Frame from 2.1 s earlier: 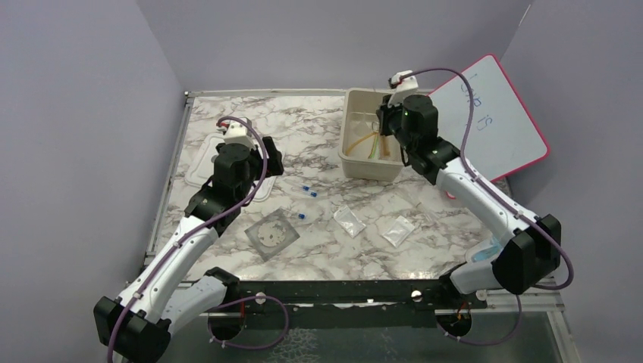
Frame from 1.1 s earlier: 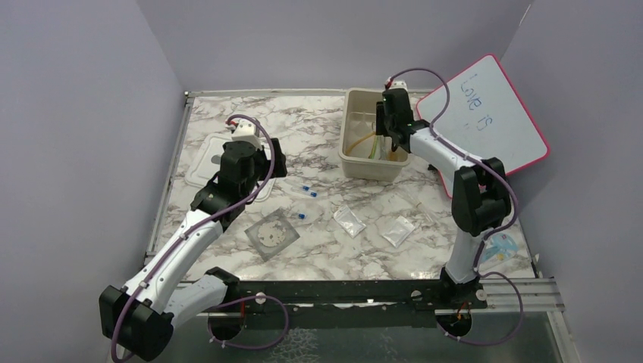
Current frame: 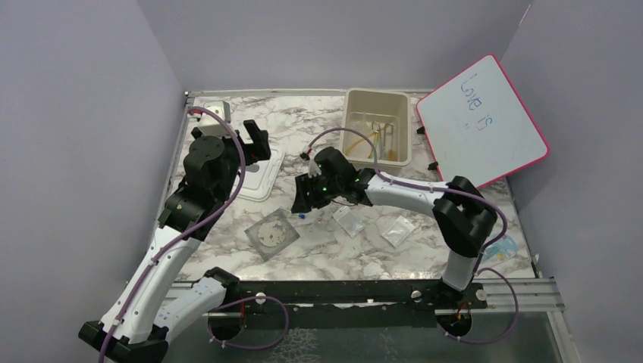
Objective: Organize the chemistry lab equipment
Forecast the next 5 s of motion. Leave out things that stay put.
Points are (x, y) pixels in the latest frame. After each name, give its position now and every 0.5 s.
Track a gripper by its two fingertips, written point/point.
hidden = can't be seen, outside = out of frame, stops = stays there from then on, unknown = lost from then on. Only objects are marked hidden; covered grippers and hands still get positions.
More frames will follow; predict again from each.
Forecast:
square wire gauze mat: (272, 235) (272, 235) (272, 235) (268, 240) (276, 211) (298, 176) (361, 129) (366, 137) (364, 148) (368, 152) (368, 152)
robot's left gripper: (232, 135)/(265, 131) (235, 141)/(266, 137) (235, 143)/(267, 139) (235, 143)/(267, 139) (235, 143)/(266, 139) (228, 137)/(260, 133) (241, 145)/(272, 141) (257, 159)/(285, 156) (261, 160)/(289, 157) (263, 161)/(291, 159) (300, 188)/(319, 186)
robot's right gripper: (293, 211)/(303, 206) (281, 222)/(294, 219) (271, 219)/(283, 217) (277, 223)/(278, 222) (274, 210)/(274, 210) (305, 157)/(305, 157) (380, 112)/(380, 112) (378, 128)/(378, 128) (371, 137)/(374, 138) (381, 130)/(388, 132) (373, 182)/(383, 181)

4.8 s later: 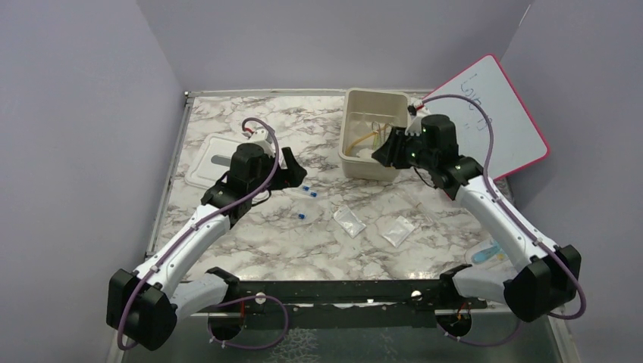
small clear zip bag: (349, 221) (349, 221) (349, 222) (348, 221) (346, 214) (356, 167) (375, 123) (382, 123) (380, 136) (377, 143) (376, 145)
robot's left gripper: (283, 173)/(306, 171) (315, 202)/(332, 199) (333, 212)/(344, 212) (341, 216)/(341, 216) (340, 207)/(341, 207) (307, 173)/(327, 174) (282, 162)/(307, 163) (281, 165)/(306, 167) (282, 167)/(308, 169) (283, 169)/(308, 170) (296, 174)/(321, 177)
robot's right gripper: (375, 154)/(385, 154) (370, 213)/(379, 215) (363, 223)/(371, 228) (355, 220)/(360, 223) (355, 214)/(355, 214) (361, 175)/(361, 175) (387, 118)/(387, 118) (390, 129)/(390, 129) (382, 138)/(382, 138) (384, 135)/(391, 138) (410, 157)/(421, 163)

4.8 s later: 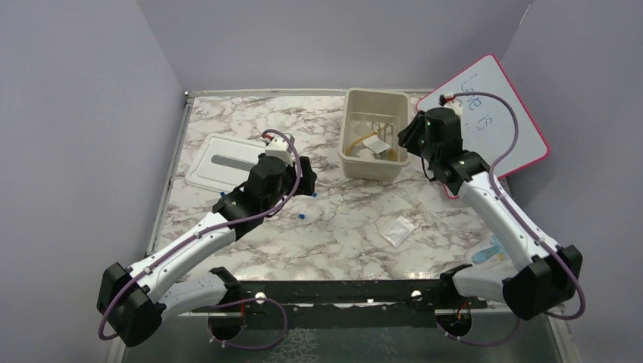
small clear zip bag: (398, 232) (398, 232) (397, 232) (391, 229) (387, 229) (386, 229) (381, 231) (382, 219) (383, 197) (382, 146) (377, 133)
robot's left gripper: (290, 171)/(315, 174) (305, 180)/(330, 183) (307, 182)/(332, 186) (309, 184)/(334, 187) (317, 191)/(340, 192) (352, 220)/(362, 219) (374, 230)/(377, 229) (373, 229)/(375, 229) (348, 201)/(360, 201) (305, 173)/(328, 176) (299, 175)/(325, 179)
robot's right gripper: (402, 134)/(412, 138) (410, 208)/(425, 217) (404, 224)/(416, 232) (397, 221)/(398, 222) (394, 219)/(400, 222) (390, 225)/(400, 230) (382, 229)/(388, 232) (386, 229)/(386, 229) (389, 204)/(389, 204) (389, 146)/(389, 146) (385, 136)/(385, 136)

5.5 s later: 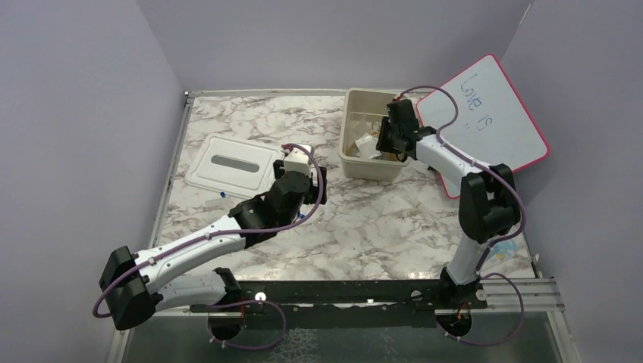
clear plastic pipette: (416, 204) (416, 204) (416, 204) (416, 204) (416, 204) (416, 204) (416, 203) (417, 192) (407, 141) (382, 128) (378, 139)
robot's right gripper: (379, 145)/(386, 147) (396, 125)/(414, 129) (424, 177)/(450, 186) (411, 200)/(435, 207) (413, 207)/(423, 210) (406, 202)/(425, 207) (407, 206)/(415, 208) (414, 194)/(418, 195) (409, 144)/(412, 145) (375, 134)/(378, 135) (377, 140)/(386, 142)

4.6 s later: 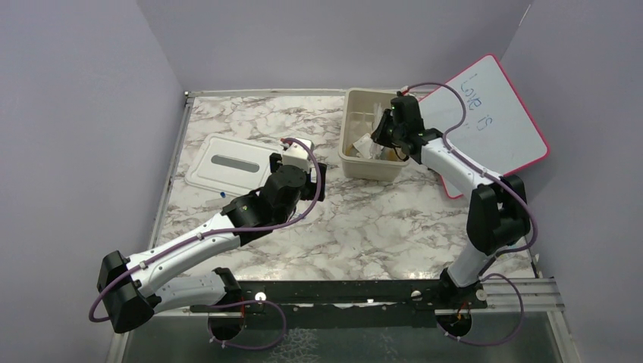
clear plastic pipette: (377, 127) (378, 141) (380, 145) stops
robot's left gripper: (295, 169)/(323, 176) (294, 169)/(322, 176) (291, 170)/(319, 176) (280, 167)/(308, 169) (270, 175)/(295, 172) (253, 177)/(280, 170) (243, 188)/(270, 178) (244, 194)/(271, 184) (263, 161)/(279, 156) (264, 147)/(273, 144) (265, 145)/(272, 143)
robot's right gripper: (375, 136)/(379, 137) (377, 138)/(387, 141) (375, 126)/(386, 128) (374, 155)/(385, 153) (343, 184)/(353, 180) (313, 220)/(323, 214) (301, 219)/(311, 213) (299, 218)/(309, 212) (310, 216)/(318, 212) stops

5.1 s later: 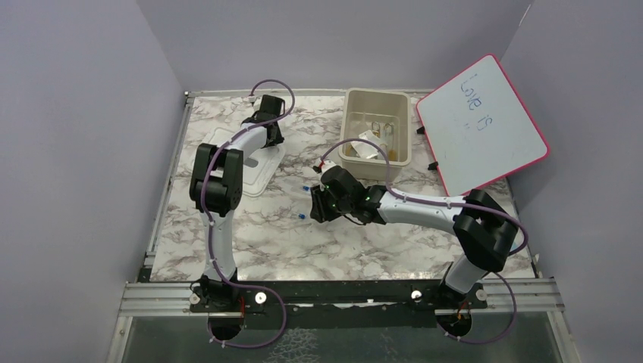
robot's left gripper: (268, 144)/(275, 142) (263, 146)/(280, 142) (232, 162)/(256, 154) (227, 214)/(249, 201) (224, 228)/(243, 214) (232, 226)/(246, 215) (238, 224)/(251, 212) (225, 218)/(244, 202) (222, 220)/(246, 204) (223, 223)/(247, 206) (232, 222)/(252, 207)
robot's right gripper: (312, 215)/(319, 211) (306, 221)/(315, 216) (295, 218)/(302, 212) (300, 212)/(302, 210) (303, 211)/(305, 210) stops

